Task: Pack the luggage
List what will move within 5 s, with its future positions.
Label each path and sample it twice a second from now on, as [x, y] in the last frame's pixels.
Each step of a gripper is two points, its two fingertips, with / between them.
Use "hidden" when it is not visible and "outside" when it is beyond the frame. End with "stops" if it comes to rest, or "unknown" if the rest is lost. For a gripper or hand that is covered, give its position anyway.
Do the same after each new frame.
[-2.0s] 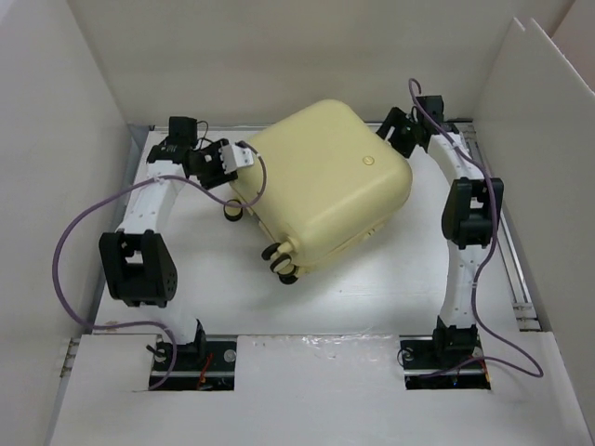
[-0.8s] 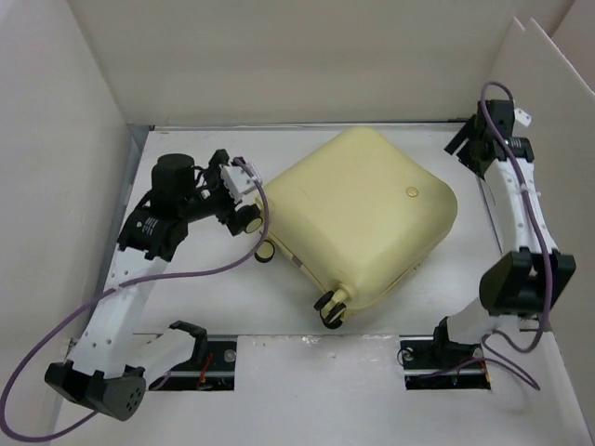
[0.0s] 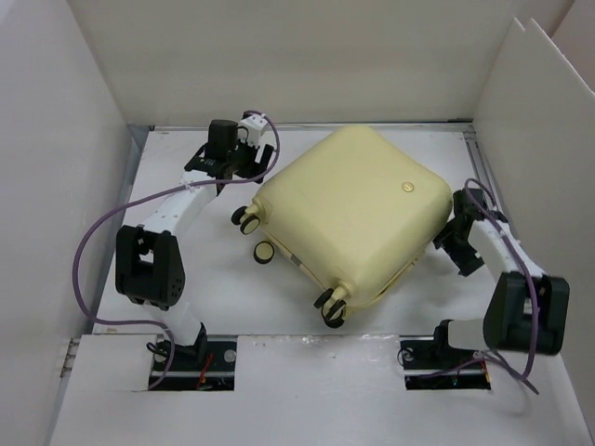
pale yellow wheeled suitcase: [351, 221] [322, 185] [322, 189] [323, 193] [323, 193] [322, 193] [322, 191] [321, 189] [319, 185] [274, 181] [256, 185]
robot's left gripper: [242, 158]/[266, 169] [223, 185]/[244, 199] [242, 197]/[255, 223] [289, 188]/[278, 226] [322, 265]/[287, 288] [334, 269]/[301, 292] [323, 270]/[309, 282] [328, 261]/[316, 276] [335, 253]/[324, 269] [337, 237]/[333, 256] [350, 211]/[355, 226]
robot's right gripper: [438, 248]/[459, 271] [363, 146]/[385, 155] [358, 140]/[380, 148] [412, 118]/[438, 128] [443, 184]/[472, 200] [426, 209]/[453, 223] [413, 229]/[438, 240] [413, 224]/[437, 235] [413, 219]/[430, 239] [361, 179]/[370, 187] [365, 151]/[375, 158]

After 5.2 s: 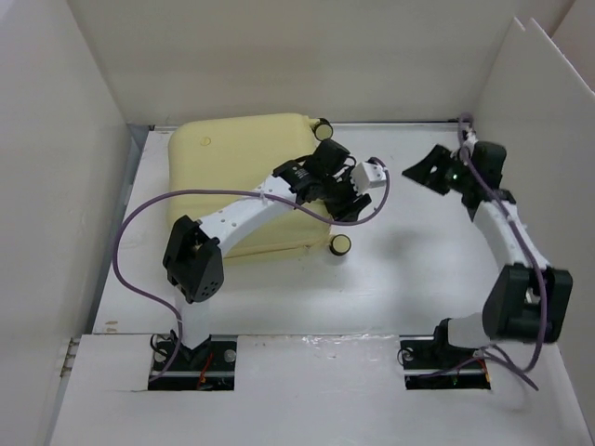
robot's left gripper: [351, 204]/[357, 218] [353, 200]/[359, 213] [353, 198]/[359, 211] [352, 194]/[358, 207] stops
robot's right gripper: [402, 172]/[415, 178] [333, 256]/[344, 251] [309, 246]/[325, 241] [306, 239]/[319, 236] [306, 245]/[317, 243] [310, 245]/[312, 244] [306, 247]/[314, 245] [311, 244]/[311, 244] [308, 244]/[318, 242] [310, 243]/[310, 243] [319, 239]/[319, 239]

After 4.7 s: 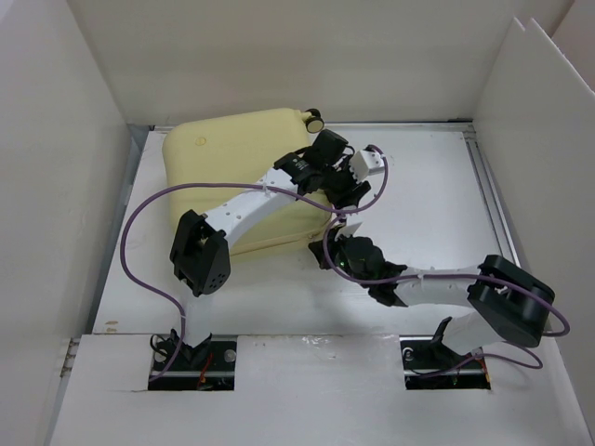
pale yellow wheeled suitcase: [247, 183] [247, 183] [246, 185] [239, 188] [230, 191] [225, 194] [225, 194] [225, 194] [225, 194] [225, 192] [224, 188]
robot's left gripper: [352, 193]/[358, 206] [351, 193]/[358, 206] [351, 194]/[357, 207] [336, 217]/[338, 231] [323, 234]/[321, 250] [313, 245]/[309, 260] [313, 246]/[308, 261] [313, 246]/[309, 261] [313, 246]/[308, 261] [313, 238]/[307, 254] [310, 226]/[306, 247]
robot's right gripper: [310, 243]/[310, 243] [328, 235]/[328, 235] [335, 221]/[335, 221] [343, 206]/[343, 206] [329, 239]/[337, 237] [302, 239]/[306, 225] [293, 256]/[296, 246] [292, 250]/[295, 246] [296, 240]/[296, 240] [303, 204]/[303, 204] [304, 197]/[304, 197]

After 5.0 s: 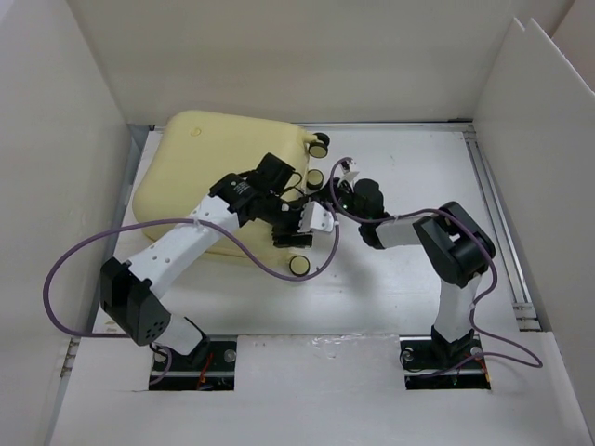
robot's left gripper: [310, 226]/[306, 247] [310, 223]/[303, 254] [304, 234]/[299, 250] [298, 249]/[291, 265] [300, 250]/[293, 265] [303, 243]/[294, 271] [346, 124]/[350, 166] [338, 137]/[341, 169] [342, 155]/[341, 171] [345, 156]/[342, 171] [326, 212]/[326, 213]
robot's right gripper: [304, 197]/[304, 197] [305, 198]/[305, 198] [311, 196]/[311, 196] [327, 181]/[327, 181] [326, 176]/[326, 176] [327, 169]/[327, 169] stops

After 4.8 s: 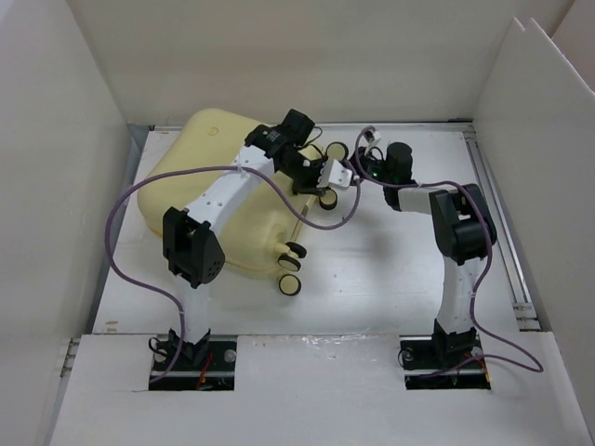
robot's left gripper: [326, 195]/[326, 197] [334, 176]/[332, 197] [335, 158]/[330, 186] [338, 157]/[332, 189] [341, 157]/[332, 189] [336, 139]/[332, 173] [342, 152]/[340, 165] [342, 154]/[339, 169] [338, 160]/[334, 175] [340, 165]/[335, 180] [346, 167]/[338, 201]
robot's right gripper: [330, 170]/[330, 170] [329, 172]/[329, 172] [329, 172]/[329, 172] [330, 172]/[330, 172] [331, 173]/[331, 173] [331, 173]/[331, 173] [330, 173]/[330, 173] [331, 168]/[331, 168] [322, 162]/[322, 162] [311, 158]/[311, 158] [299, 157]/[299, 157]

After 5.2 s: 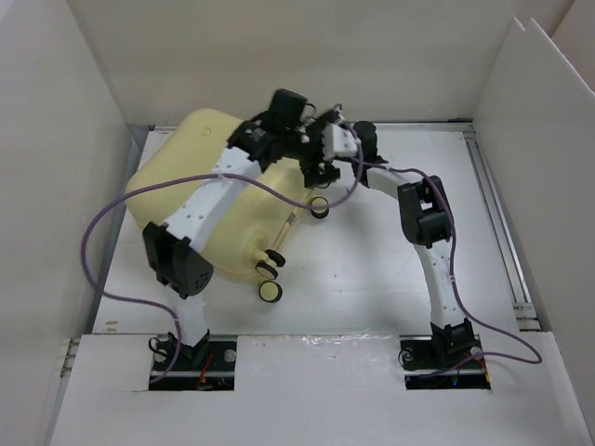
pale yellow wheeled suitcase: [221, 195] [224, 194] [246, 183] [271, 175] [284, 173] [282, 171] stops
robot's left gripper: [333, 142]/[335, 180] [128, 181]/[131, 181] [139, 213]/[153, 215] [209, 106]/[223, 118] [245, 115]/[266, 145] [216, 194]/[231, 229] [224, 211]/[240, 242] [227, 222]/[235, 234] [226, 222]/[235, 234] [227, 222]/[236, 234] [223, 217]/[237, 237]
robot's right gripper: [297, 157]/[297, 157] [295, 156]/[295, 156] [308, 168]/[308, 168] [329, 219]/[329, 219] [297, 242]/[297, 242] [287, 240]/[287, 240] [284, 240]/[284, 240] [291, 237]/[291, 237] [365, 201]/[365, 201] [377, 172]/[377, 172] [364, 159]/[364, 159]

